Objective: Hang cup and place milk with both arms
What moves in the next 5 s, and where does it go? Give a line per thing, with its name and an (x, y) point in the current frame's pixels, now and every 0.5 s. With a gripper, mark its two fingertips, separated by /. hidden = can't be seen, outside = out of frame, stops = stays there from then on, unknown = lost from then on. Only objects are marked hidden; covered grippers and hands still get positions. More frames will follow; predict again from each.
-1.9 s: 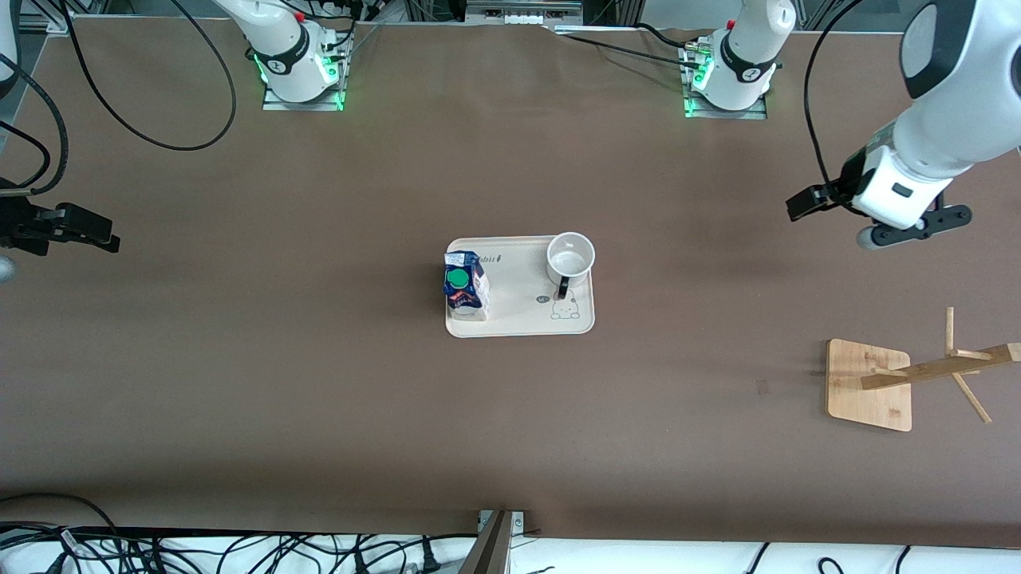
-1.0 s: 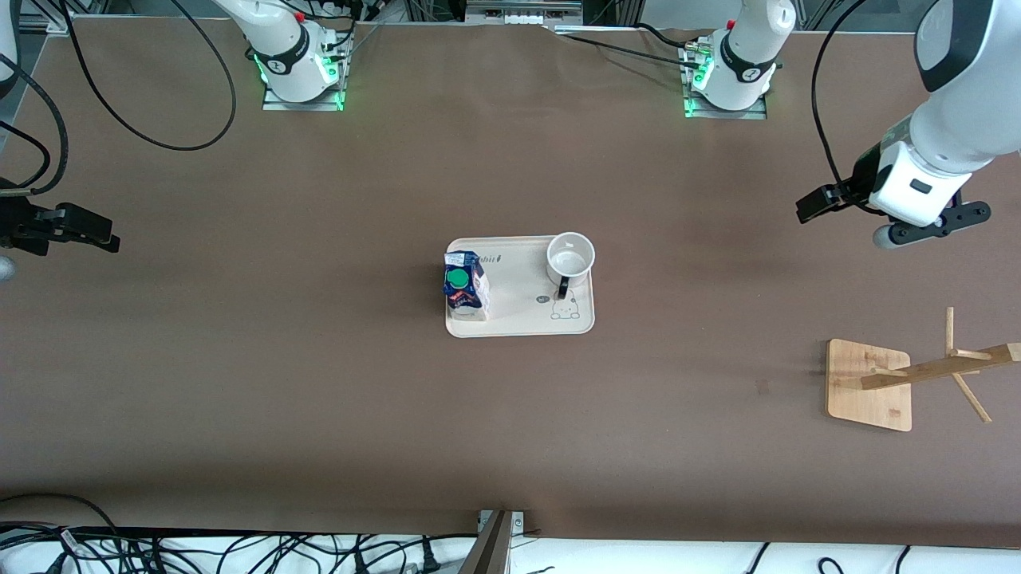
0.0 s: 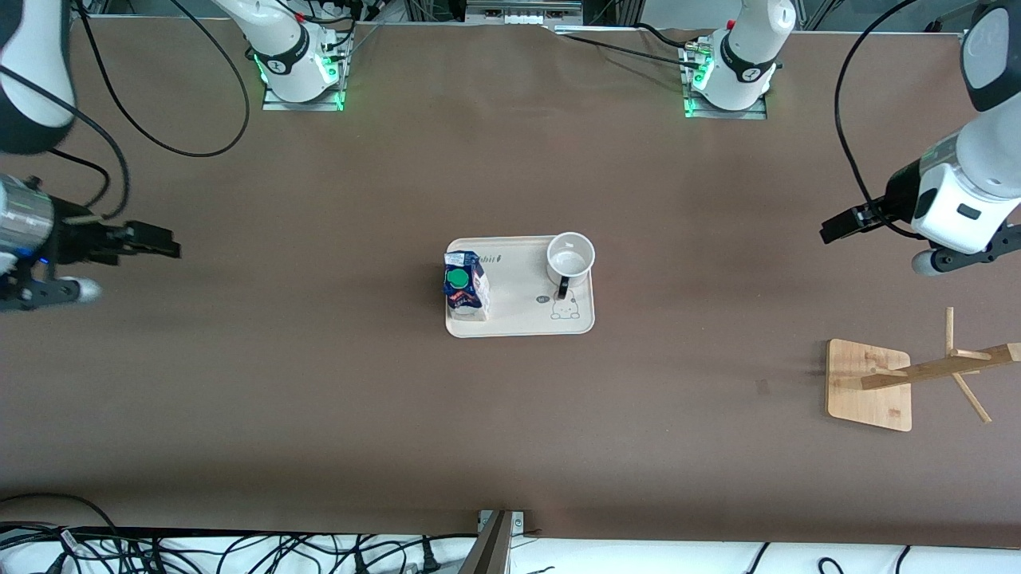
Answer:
robot's left gripper: (826, 237)/(880, 220) (841, 238)/(896, 223) (839, 240)/(894, 225) (837, 240)/(891, 225) (834, 239)/(889, 225) (832, 239)/(887, 225) (830, 239)/(885, 225) (827, 241)/(881, 227) (826, 241)/(880, 228) (809, 243)/(864, 231) (774, 244)/(828, 236)
robot's right gripper: (118, 259)/(175, 252) (231, 313)/(283, 307) (275, 312)/(325, 309) (328, 306)/(378, 308) (396, 303)/(443, 311) (429, 285)/(476, 289) (441, 278)/(487, 280) (436, 271)/(481, 271) (439, 270)/(475, 270) (450, 271)/(464, 271) (448, 261)/(462, 260)

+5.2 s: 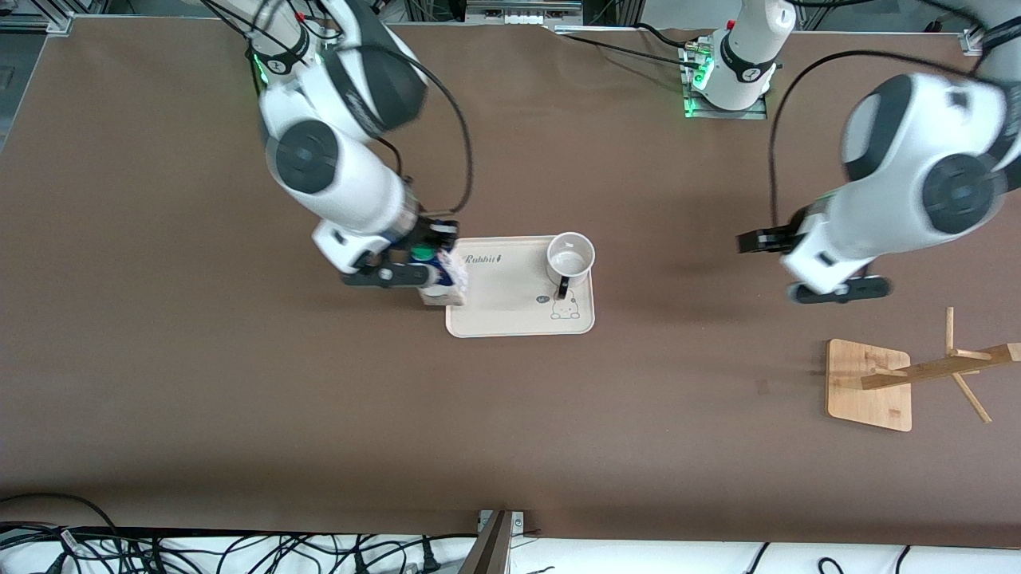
blue and white milk carton: (437, 269) (328, 271) (221, 247) (196, 236) (198, 243) (211, 271) (227, 288) (233, 295) stops
white smiley mug: (570, 260) (570, 260) (570, 260) (570, 260) (569, 260) (568, 263) (616, 279) (743, 303) (848, 311) (898, 312) (938, 312)
robot's left gripper: (742, 247)/(795, 242) (642, 260)/(691, 263) (548, 247)/(593, 256) (533, 248)/(575, 256) (534, 250)/(563, 256) (543, 261)/(546, 261) (581, 273)/(584, 273) (722, 304)/(725, 303) (832, 314)/(836, 313) (876, 311)/(880, 310) (918, 309)/(922, 308)
robot's right gripper: (424, 248)/(439, 247) (311, 246)/(329, 249) (197, 228)/(216, 230) (170, 218)/(189, 219) (174, 228)/(192, 229) (189, 257)/(207, 259) (209, 276)/(226, 277) (211, 283)/(230, 284) (195, 286)/(238, 288) (160, 282)/(211, 281) (88, 259)/(148, 259)

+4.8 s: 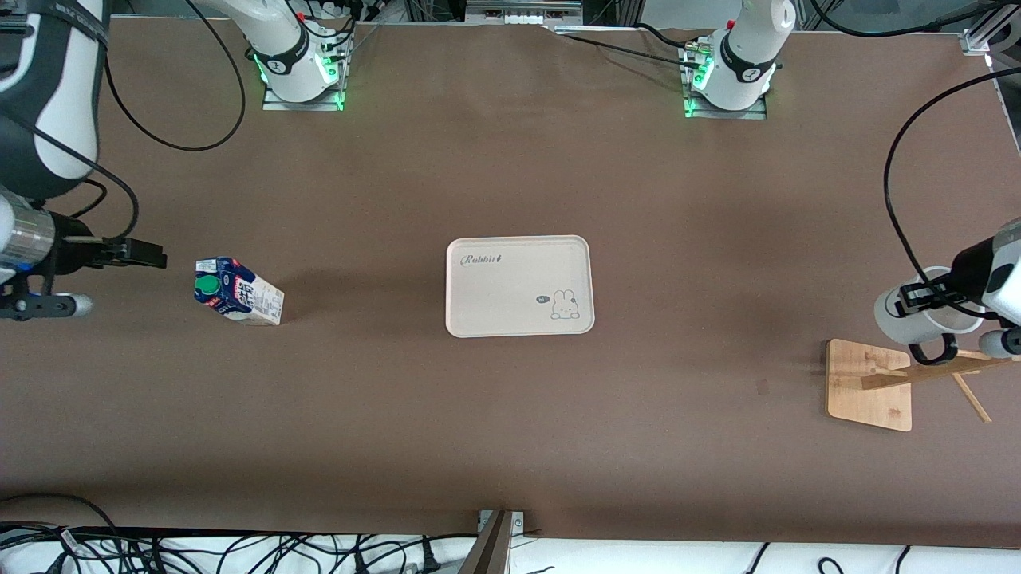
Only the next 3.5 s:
white smiley mug: (924, 312) (951, 323) (933, 358) (933, 356) (933, 355) (933, 366) stops
robot's left gripper: (900, 310)/(905, 309) (931, 308)/(935, 308) (910, 316)/(935, 313) (890, 316)/(947, 313) (841, 269)/(905, 275) (803, 218)/(869, 227) (836, 224)/(899, 228) (843, 214)/(906, 218)
robot's right gripper: (105, 262)/(162, 262) (76, 258)/(138, 258) (65, 258)/(126, 256) (10, 256)/(77, 255) outside/(67, 219) (25, 224)/(92, 226) stops

